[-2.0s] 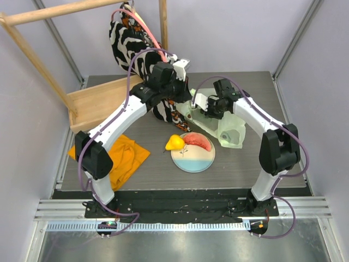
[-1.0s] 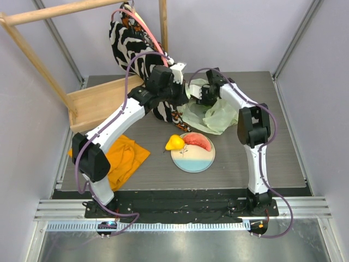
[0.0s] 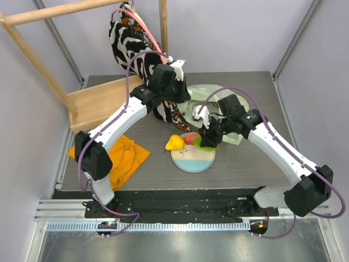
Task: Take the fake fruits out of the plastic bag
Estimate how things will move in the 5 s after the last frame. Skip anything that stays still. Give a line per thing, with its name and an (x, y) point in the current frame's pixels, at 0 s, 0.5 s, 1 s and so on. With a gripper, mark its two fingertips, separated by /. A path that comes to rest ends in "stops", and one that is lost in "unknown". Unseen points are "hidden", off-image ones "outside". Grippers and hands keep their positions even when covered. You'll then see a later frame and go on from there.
pale green plastic bag: (214, 112) (214, 109) (214, 109) (214, 110) (216, 108) (221, 106) (218, 115) (218, 115) (222, 112) (224, 111) (225, 112)
green fake fruit: (204, 144) (204, 153) stops
yellow-green fake starfruit: hidden hidden hidden hidden hidden (237, 109) (236, 125) (236, 123) (241, 123) hidden (236, 112)
bunch of small brown fake fruits: hidden hidden (214, 102) (215, 102) (218, 103) (219, 97) hidden hidden hidden (233, 111) (232, 110)
robot's left gripper: (190, 97)/(190, 97) (185, 102)/(185, 102) (185, 102)/(185, 102) (186, 103)/(187, 103) (189, 105)/(189, 105) (200, 72)/(200, 72) (189, 115)/(190, 115) (192, 117)/(192, 117) (192, 116)/(192, 116) (193, 115)/(193, 115) (197, 111)/(197, 111)
robot's right gripper: (201, 144)/(203, 137) (199, 153)/(202, 147) (201, 156)/(209, 147) (215, 116)/(220, 111) (221, 119)/(225, 116) (246, 93)/(252, 91) (238, 131)/(243, 128) (231, 121)/(244, 113) (236, 126)/(252, 122) (241, 119)/(243, 119) (237, 113)/(237, 113)

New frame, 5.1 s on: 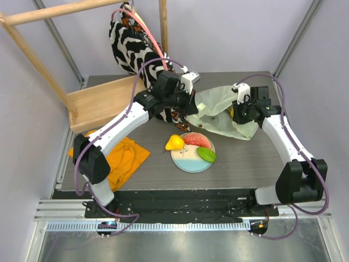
yellow-green fake starfruit: (236, 112) (235, 112) (233, 111) (233, 111) hidden (225, 119) (206, 147) (184, 158) stops
robot's left gripper: (198, 111)/(198, 111) (199, 113)/(199, 114) (198, 113)/(198, 113) (198, 114)/(198, 114) (198, 114)/(198, 114) (199, 111)/(199, 111) (193, 105)/(193, 105) (188, 103)/(188, 103) (185, 103)/(186, 103) (187, 104)/(187, 104) (189, 113)/(189, 113)
robot's right gripper: (234, 119)/(236, 118) (226, 106)/(228, 105) (225, 117)/(233, 107) (233, 118)/(239, 106) (234, 116)/(237, 109) (221, 107)/(225, 99) (203, 153)/(203, 143) (181, 162)/(180, 153) (180, 161)/(178, 149) (193, 158)/(190, 146) (219, 118)/(220, 115)

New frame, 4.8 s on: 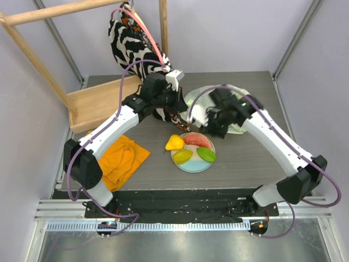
pale green plastic bag: (219, 109) (221, 111) (219, 111) (218, 111) (216, 108) (214, 103) (217, 107) (222, 115) (221, 113) (221, 109) (222, 106)
bunch of small brown fake fruits: hidden hidden hidden (217, 110) (215, 108) (211, 103) (219, 104) hidden hidden (228, 106) (226, 101)
robot's left gripper: (188, 108)/(188, 108) (189, 110)/(190, 110) (183, 110)/(183, 110) (198, 123)/(198, 123) (199, 119)/(199, 119) (198, 120)/(198, 120) (198, 122)/(198, 122) (193, 127)/(194, 127) (194, 126)/(194, 126) (196, 126)/(196, 126) (198, 124)/(198, 124)
robot's right gripper: (212, 137)/(213, 127) (223, 118)/(224, 116) (237, 117)/(241, 113) (228, 114)/(237, 105) (221, 105)/(234, 93) (226, 98)/(236, 89) (231, 111)/(233, 109) (235, 133)/(241, 129) (232, 113)/(243, 104) (229, 97)/(241, 88) (229, 94)/(237, 87)

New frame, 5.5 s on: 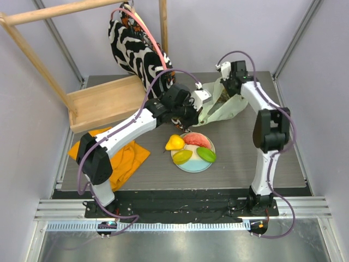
pale green plastic bag: (224, 103) (224, 106) (223, 107) (222, 108) (224, 116) (225, 116) (224, 115) (222, 114) (223, 110) (226, 109) (227, 110)
round orange-yellow fake fruit: hidden hidden hidden (235, 98) (239, 104) (240, 107) (241, 106) hidden hidden hidden hidden
bunch of small brown fake fruits: (224, 96) (225, 97) (226, 98) (229, 104) (233, 110) (231, 111) (230, 111) (228, 110) (228, 109) (231, 107) (233, 107)
robot's left gripper: (198, 123)/(198, 123) (197, 123)/(197, 123) (193, 121)/(193, 121) (192, 110)/(192, 111) (193, 112)/(193, 112) (194, 110)/(194, 110) (194, 112)/(194, 112) (194, 114)/(194, 114) (193, 117)/(193, 117) (195, 114)/(195, 114) (202, 110)/(202, 111)
robot's right gripper: (229, 94)/(231, 92) (229, 138)/(232, 137) (223, 106)/(228, 104) (250, 132)/(255, 134) (236, 118)/(241, 118) (228, 105)/(235, 101) (234, 109)/(242, 97) (235, 111)/(243, 97) (239, 109)/(244, 97) (240, 107)/(242, 102) (230, 110)/(232, 106)

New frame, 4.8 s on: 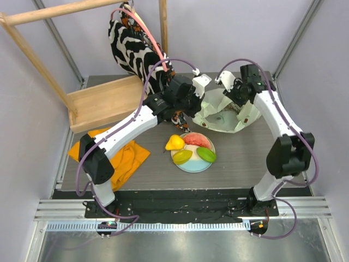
pale green plastic bag: (227, 110) (227, 110) (229, 98) (227, 85) (220, 126) (220, 125) (225, 115) (227, 108) (223, 101) (219, 98) (218, 96)
round orange-yellow fake fruit: hidden hidden hidden hidden hidden hidden hidden (237, 101) (229, 91) (221, 86) (219, 84)
bunch of small brown fake fruits: (233, 107) (232, 106) (219, 99) hidden hidden hidden (224, 112) (225, 107) (220, 99) (216, 96) (219, 94)
robot's left gripper: (201, 109)/(201, 109) (202, 110)/(202, 110) (204, 65)/(204, 65) (196, 57)/(196, 57) (187, 128)/(188, 128) (193, 117)/(193, 117) (195, 114)/(195, 114) (195, 120)/(195, 120) (197, 120)/(197, 120) (198, 123)/(198, 124) (200, 125)/(200, 125)
robot's right gripper: (235, 103)/(238, 99) (229, 114)/(232, 110) (229, 106)/(234, 103) (249, 82)/(258, 78) (244, 136)/(252, 131) (236, 129)/(245, 123) (238, 114)/(251, 106) (239, 105)/(253, 99) (226, 91)/(240, 88) (216, 92)/(229, 91) (215, 87)/(221, 86)

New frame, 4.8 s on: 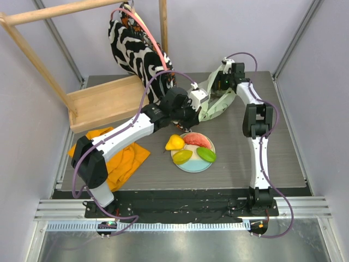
pale green plastic bag: (217, 97) (222, 96) (230, 98) (225, 93) (223, 89) (234, 82) (233, 85) (233, 88) stops
round orange-yellow fake fruit: (219, 84) hidden (238, 88) (229, 81) (223, 78) hidden hidden hidden hidden hidden hidden
bunch of small brown fake fruits: (216, 94) (224, 94) (231, 98) (222, 93) (224, 87) (235, 82) (234, 86) (235, 89) stops
robot's left gripper: (199, 123)/(199, 123) (201, 126)/(201, 126) (201, 125)/(201, 125) (201, 118)/(202, 118) (195, 125)/(195, 125) (189, 135)/(189, 135) (193, 98)/(206, 110) (195, 93)/(208, 102) (186, 71)/(201, 78) (193, 80)/(205, 90) (196, 94)/(197, 94)
robot's right gripper: (213, 87)/(223, 86) (223, 90)/(226, 90) (229, 94)/(242, 96) (222, 85)/(236, 86) (222, 77)/(234, 78) (247, 77)/(248, 78) (241, 86)/(243, 86) (242, 91)/(243, 91) (239, 92)/(245, 94) (236, 92)/(248, 95) (235, 96)/(249, 100)

